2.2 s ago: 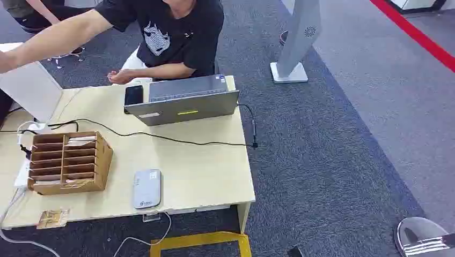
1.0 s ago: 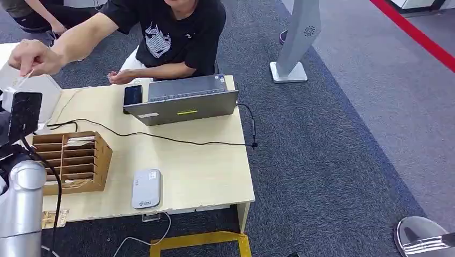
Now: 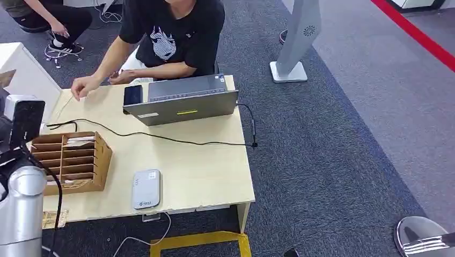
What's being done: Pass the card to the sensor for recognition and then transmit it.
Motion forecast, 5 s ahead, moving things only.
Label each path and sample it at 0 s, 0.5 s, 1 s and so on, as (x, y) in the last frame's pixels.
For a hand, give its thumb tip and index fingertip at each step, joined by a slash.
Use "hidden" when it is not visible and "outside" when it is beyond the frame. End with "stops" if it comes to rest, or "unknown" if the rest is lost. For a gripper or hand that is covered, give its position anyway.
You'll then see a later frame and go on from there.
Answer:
white ID card: (4, 80) (79, 123) (134, 163) (113, 183) (114, 179) (122, 170) (120, 177) (118, 180) (122, 179) (127, 175) (72, 147)
robot hand: (0, 87)/(0, 80) (75, 128)/(74, 122) (131, 166)/(128, 160) (112, 186)/(105, 180) (113, 182)/(106, 175) (121, 172)/(116, 166) (119, 180)/(114, 174) (118, 183)/(113, 177) (120, 182)/(116, 175) (124, 178)/(120, 171) (70, 150)/(65, 143)

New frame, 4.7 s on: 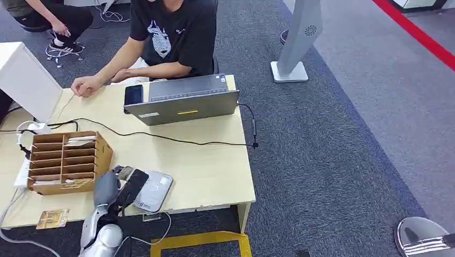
white ID card: (129, 174) (33, 129) hidden hidden (80, 71) (100, 99) (85, 103) (70, 102) stops
robot hand: (125, 177)/(122, 170) (33, 133)/(27, 125) outside outside (32, 73)/(20, 34) (38, 88)/(19, 30) (94, 136)/(87, 70) (140, 179)/(136, 132) (102, 191)/(96, 145) (64, 203)/(56, 157) (48, 204)/(35, 160)
human hand on the left: (81, 94)/(78, 96) (81, 92)/(77, 92) (13, 100)/(0, 100) (45, 88)/(34, 85) (77, 76)/(68, 69) (108, 89)/(101, 92) (111, 90)/(109, 100) (110, 89)/(110, 96) (104, 91)/(104, 96) (99, 93)/(97, 96) (96, 94)/(93, 97)
human hand on the right: (112, 80)/(115, 75) (108, 78)/(112, 73) (106, 75)/(109, 68) (106, 76)/(110, 69) (107, 76)/(110, 70) (109, 76)/(111, 72) (109, 67)/(108, 72) (107, 63)/(106, 68) (110, 67)/(108, 73) (114, 71)/(110, 77) (116, 74)/(112, 80)

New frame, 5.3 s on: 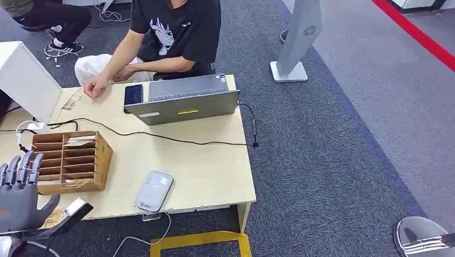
robot hand: (57, 195)/(41, 154) (79, 196)/(57, 156) (81, 208)/(66, 166) (75, 204)/(59, 161) (80, 192)/(68, 150) (90, 194)/(78, 153) (94, 199)/(81, 159) (80, 198)/(70, 157) (73, 197)/(65, 156) (76, 194)/(68, 153) (74, 188)/(70, 161)

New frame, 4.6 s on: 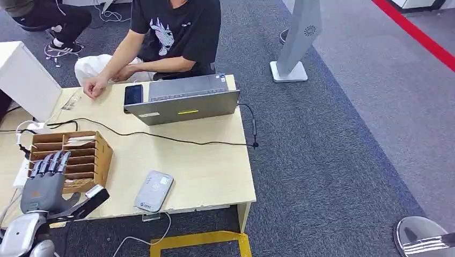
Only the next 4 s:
gold card: (75, 183) (75, 182) (73, 179) (63, 172) (35, 144) (3, 109) hidden (34, 65) (47, 62)
robot hand: (77, 193)/(69, 153) (73, 187)/(70, 164) (67, 181)/(68, 171) (54, 174)/(55, 165) (47, 170)/(47, 161) outside outside (18, 67)/(21, 60) (29, 65)/(31, 57)
human hand on the left: (96, 94)/(93, 97) (96, 94)/(93, 97) (96, 94)/(93, 97) (96, 94)/(93, 97) (90, 92)/(86, 93) (50, 82)/(46, 78) (2, 76)/(0, 66) (25, 74)/(17, 63) (54, 69)/(40, 56)

